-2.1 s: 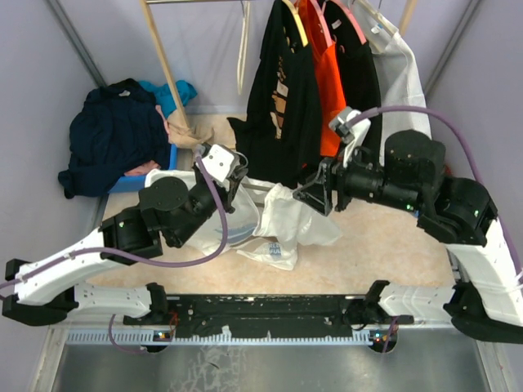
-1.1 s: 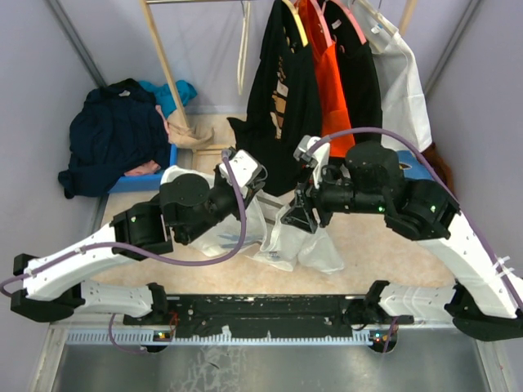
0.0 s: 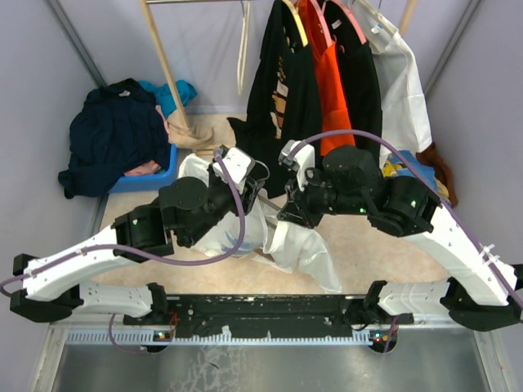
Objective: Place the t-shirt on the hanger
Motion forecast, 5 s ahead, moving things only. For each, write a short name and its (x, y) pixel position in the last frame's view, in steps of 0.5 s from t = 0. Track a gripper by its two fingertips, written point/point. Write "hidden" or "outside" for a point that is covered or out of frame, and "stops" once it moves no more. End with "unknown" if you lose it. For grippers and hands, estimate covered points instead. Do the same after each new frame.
white printed t-shirt: (257, 226) (261, 231) (271, 240) (283, 236) (300, 234) (302, 241) stops
grey hanger with metal hook: (250, 201) (248, 205) (265, 212) (285, 207) (304, 203) (296, 216) stops
robot's left gripper: (248, 169)/(263, 180) (223, 164)/(253, 181) (235, 169)/(261, 194) (172, 175)/(204, 181) (188, 193)/(217, 205) (201, 195)/(220, 205) (199, 188)/(199, 188) (167, 178)/(167, 178) (198, 192)/(215, 201) (210, 201)/(223, 211) (215, 201)/(215, 201)
robot's right gripper: (280, 214)/(281, 212) (280, 210)/(281, 209) (287, 223)/(288, 222) (312, 213)/(313, 212) (335, 216)/(336, 215) (325, 226)/(326, 225) stops

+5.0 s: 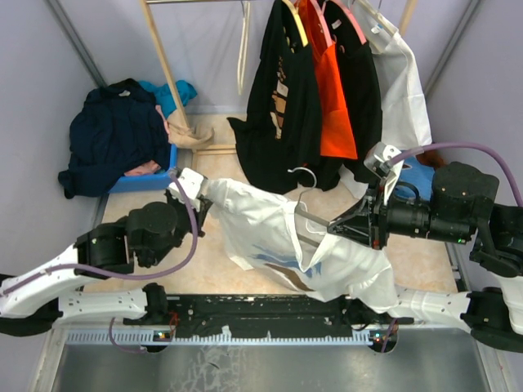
white printed t-shirt: (298, 243) (294, 242) (288, 241) (290, 241) (299, 253) (296, 254) (294, 250) (290, 246) (286, 241) (279, 236) (279, 237)
grey hanger with metal hook: (294, 218) (292, 219) (293, 222) (292, 222) (285, 226) (279, 222) (272, 212) (264, 202) stops
robot's left gripper: (213, 200)/(213, 200) (184, 185)/(184, 185) (171, 180)/(171, 180) (167, 171)/(177, 172) (184, 173)/(203, 179) (224, 184)/(240, 196) (231, 188)/(247, 201) (238, 188)/(253, 199) (237, 179)/(238, 179) (234, 170)/(234, 170) (232, 171)/(237, 174)
robot's right gripper: (327, 224)/(328, 223) (325, 224)/(326, 223) (327, 228)/(328, 227) (327, 228)/(327, 226) (317, 226)/(318, 225) (310, 222)/(311, 221) (299, 210)/(300, 209) (292, 200)/(293, 198) (293, 199)/(294, 198) (290, 207)/(291, 206) (292, 207)/(293, 206)

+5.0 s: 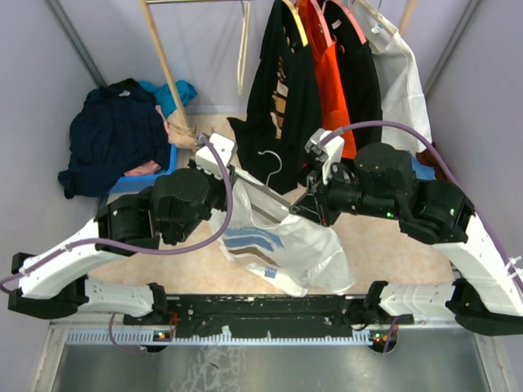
white printed t-shirt: (279, 237) (279, 238) (278, 239) (277, 244) (278, 250) (280, 254) stops
grey hanger with metal hook: (262, 199) (262, 203) (261, 205) (259, 209) (264, 225) (274, 247) (275, 248) (276, 246) stops
robot's left gripper: (232, 171)/(237, 174) (236, 165)/(245, 170) (223, 163)/(237, 170) (213, 160)/(239, 175) (215, 163)/(238, 180) (226, 195)/(245, 206) (218, 219)/(233, 224) (224, 251)/(237, 254) (243, 254)/(255, 253) (246, 239)/(262, 236) (245, 229)/(259, 225)
robot's right gripper: (291, 207)/(292, 206) (290, 212)/(291, 211) (290, 212)/(291, 211) (290, 212)/(291, 211) (280, 206)/(281, 205) (282, 216)/(283, 215) (279, 214)/(280, 213) (278, 207)/(279, 206) (277, 207)/(278, 206) (282, 206)/(283, 205) (283, 211)/(284, 210)

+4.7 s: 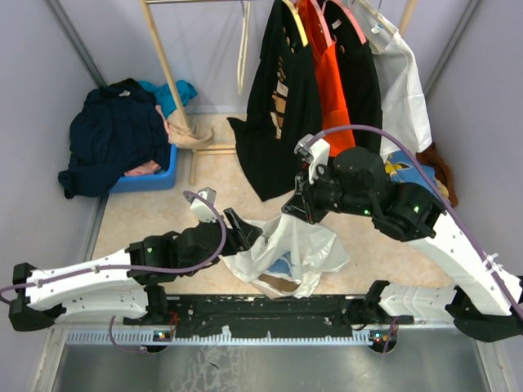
white printed t-shirt: (284, 254) (284, 256) (285, 256) (285, 256) (284, 256) (284, 256) (281, 245) (272, 225) (264, 178) (235, 178) (233, 188)
grey hanger with metal hook: (278, 243) (278, 245) (278, 245) (277, 245) (277, 245) (277, 244) (269, 221) (256, 188) (249, 137) (206, 137) (211, 144)
robot's left gripper: (245, 234)/(260, 230) (245, 220)/(258, 216) (252, 221)/(265, 217) (244, 231)/(258, 228) (249, 232)/(257, 231) (254, 223)/(254, 223) (253, 196)/(253, 196) (248, 162)/(248, 162) (234, 105)/(234, 105) (181, 106)/(181, 106) (187, 115)/(187, 115)
robot's right gripper: (284, 207)/(285, 206) (282, 214)/(283, 213) (281, 214)/(282, 213) (281, 214)/(282, 213) (280, 214)/(281, 213) (281, 214)/(282, 213) (284, 212)/(285, 211) (290, 205)/(302, 194) (328, 182)/(355, 169) (320, 188)/(348, 171) (295, 195)/(299, 191)

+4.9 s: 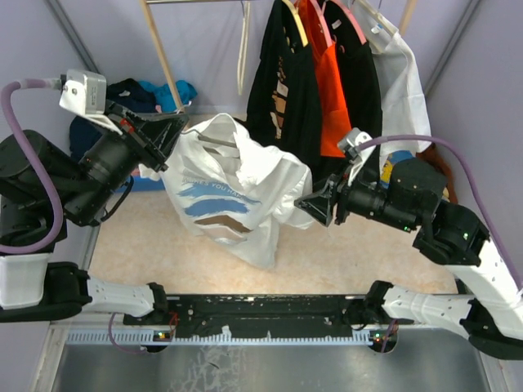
white printed t-shirt: (232, 188) (245, 188) (243, 196) (242, 205) (242, 215) (242, 216) (248, 216) (254, 215) (251, 220) (241, 222) (238, 221)
grey hanger with metal hook: (211, 144) (217, 149) (224, 160) (232, 173) (238, 187) (242, 188) (249, 189) (253, 191) (241, 195) (225, 198) (220, 197)
robot's left gripper: (187, 115)/(187, 115) (192, 120)/(192, 120) (206, 130)/(206, 130) (219, 141)/(219, 141) (228, 156)/(228, 156) (238, 157)/(238, 157) (241, 157)/(241, 157) (246, 161)/(246, 161) (238, 166)/(238, 166) (216, 167)/(216, 167) (207, 166)/(207, 166)
robot's right gripper: (294, 199)/(303, 189) (320, 172)/(320, 172) (338, 144)/(338, 143) (323, 159)/(348, 147) (303, 185)/(318, 170) (283, 188)/(297, 174) (281, 177)/(281, 177) (283, 149)/(283, 148) (282, 182)/(307, 162) (312, 203)/(340, 183) (316, 190)/(317, 190)

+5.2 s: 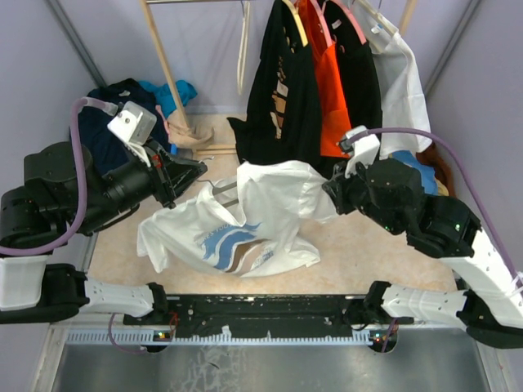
white printed t-shirt: (239, 220) (252, 221) (253, 224) (251, 240) (258, 247) (259, 246) (266, 239) (274, 232) (277, 235) (279, 240) (279, 242)
grey hanger with metal hook: (219, 197) (222, 198) (228, 202) (248, 217) (253, 226) (254, 224) (265, 216) (275, 208) (280, 211) (283, 218) (284, 220)
robot's left gripper: (206, 166)/(206, 166) (207, 165)/(207, 165) (216, 167)/(216, 167) (250, 188)/(250, 188) (254, 196)/(254, 196) (256, 195)/(256, 195) (234, 170)/(247, 182) (185, 179)/(200, 185) (189, 195)/(203, 204) (197, 202)/(206, 207) (188, 197)/(188, 197)
robot's right gripper: (324, 184)/(325, 184) (355, 173)/(355, 172) (344, 180)/(368, 172) (321, 209)/(340, 181) (294, 238)/(303, 208) (294, 230)/(295, 228) (298, 233)/(298, 232) (314, 220)/(315, 219) (325, 229)/(325, 227) stops

